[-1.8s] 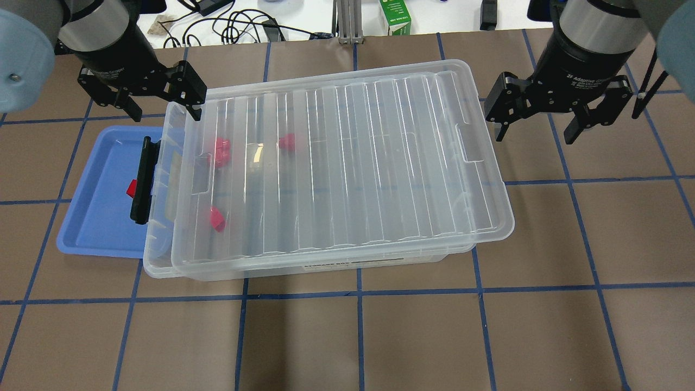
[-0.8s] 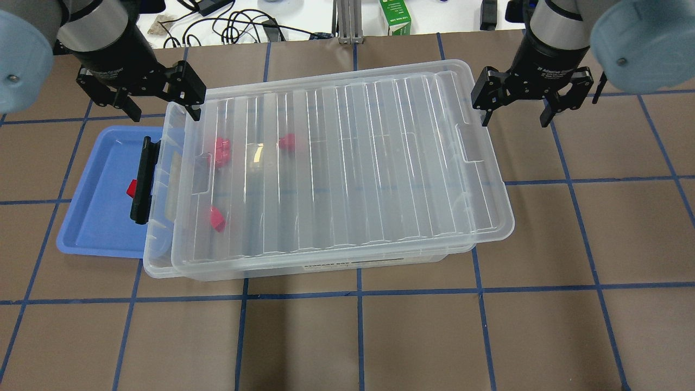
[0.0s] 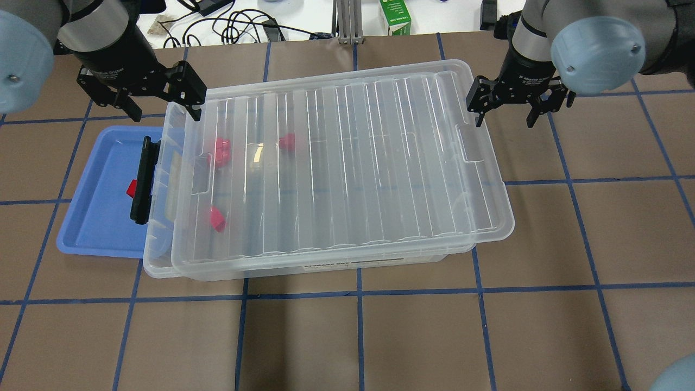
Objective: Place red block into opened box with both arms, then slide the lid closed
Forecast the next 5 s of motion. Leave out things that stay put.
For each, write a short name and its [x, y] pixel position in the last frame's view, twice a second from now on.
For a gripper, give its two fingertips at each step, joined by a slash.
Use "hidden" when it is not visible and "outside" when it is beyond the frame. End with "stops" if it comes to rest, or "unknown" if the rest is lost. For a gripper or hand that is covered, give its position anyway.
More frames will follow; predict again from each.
clear plastic lid: [336, 164] [336, 164] [336, 164] [344, 163] [353, 163] [366, 162] [379, 160] [393, 159] [406, 159] [420, 159] [425, 159]
robot's right gripper: [480, 123]/[527, 124] [477, 134]/[524, 136] [475, 136]/[521, 137] [480, 132]/[526, 133] [493, 130]/[539, 130] [507, 129]/[553, 128] [522, 128]/[568, 127] [537, 129]/[583, 126] [548, 129]/[594, 125] [561, 130]/[608, 126] [568, 131]/[615, 126]

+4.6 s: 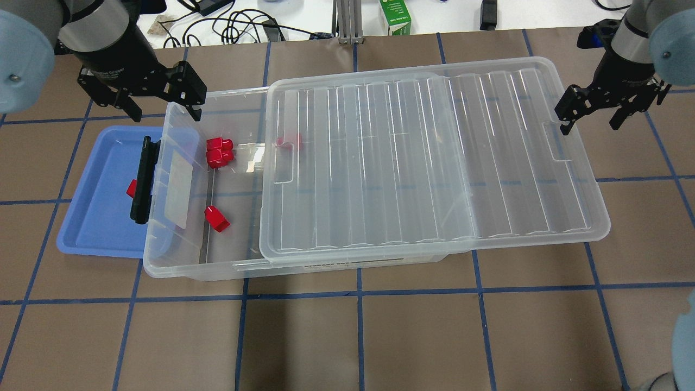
red block: [135, 189] [135, 189] [135, 189] [135, 189] [135, 189] [135, 189] [135, 189] [135, 189] [132, 177] [157, 166] [182, 155]
robot's left gripper: [142, 118]/[196, 117] [141, 118]/[196, 117] [135, 117]/[189, 116] [72, 121]/[123, 123] [75, 157]/[113, 161] [99, 180]/[130, 184] [123, 190]/[151, 192] [133, 193]/[151, 194] [121, 179]/[133, 180] [111, 146]/[125, 147] [169, 145]/[185, 145]
robot's right gripper: [565, 131]/[611, 126] [568, 130]/[615, 125] [567, 124]/[615, 119] [568, 123]/[624, 118] [530, 127]/[592, 125] [517, 135]/[579, 132] [515, 137]/[578, 135] [509, 138]/[571, 136] stops

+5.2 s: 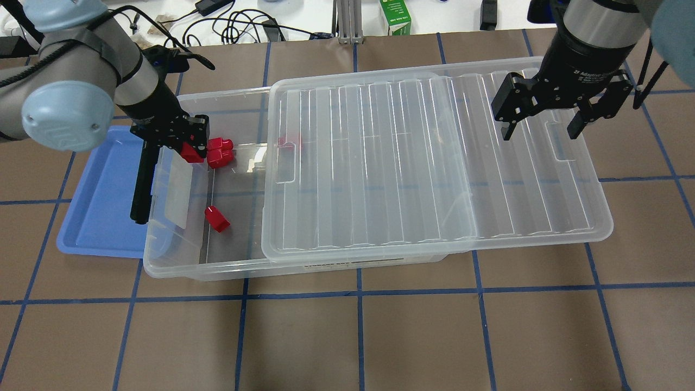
red block: [192, 151] [216, 172] [225, 182] [231, 188] [237, 195] stops
robot's left gripper: [187, 156]/[203, 155] [212, 177]/[227, 177] [220, 187]/[234, 187] [227, 193]/[241, 192] [229, 195]/[244, 194] [209, 170]/[244, 169] [185, 138]/[228, 137] [160, 125]/[212, 127] [161, 116]/[213, 117] [156, 113]/[209, 113] [144, 111]/[198, 111]
robot's right gripper: [507, 136]/[568, 135] [508, 136]/[569, 135] [508, 136]/[568, 134] [506, 136]/[566, 135] [507, 136]/[568, 135] [509, 135]/[570, 134] [541, 129]/[602, 130] [591, 123]/[649, 124] [611, 129]/[661, 128] [600, 146]/[646, 145] [594, 153]/[639, 152]

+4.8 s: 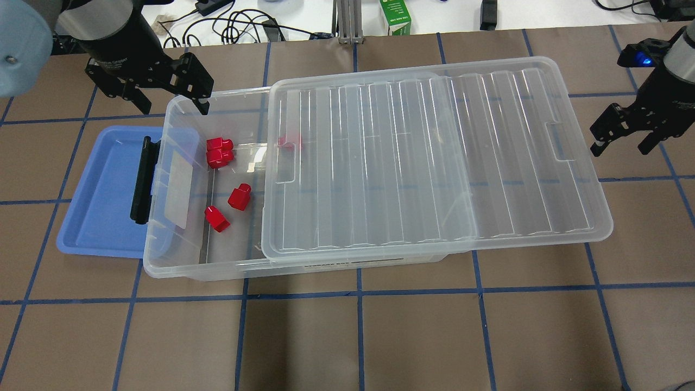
clear plastic lid: [426, 159] [426, 159] [426, 159] [421, 159] [410, 160] [402, 160] [389, 160] [377, 161] [360, 162] [344, 163] [338, 164]
robot's right gripper: [596, 152]/[641, 150] [593, 154]/[638, 153] [588, 157]/[632, 156] [582, 161]/[626, 162] [569, 161]/[614, 163] [563, 158]/[608, 160] [549, 156]/[595, 158] [538, 156]/[584, 158] [519, 156]/[566, 159] [501, 157]/[548, 161] [495, 158]/[542, 162]

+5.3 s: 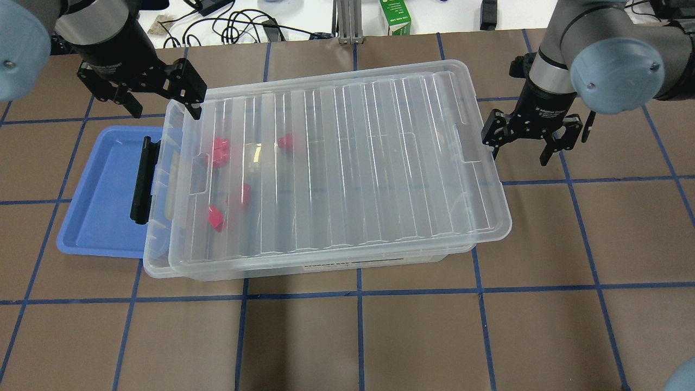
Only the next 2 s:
robot's right gripper: [494, 158]/[541, 162] [504, 131]/[554, 134] [508, 109]/[568, 114] [491, 124]/[554, 128] [509, 129]/[573, 133]

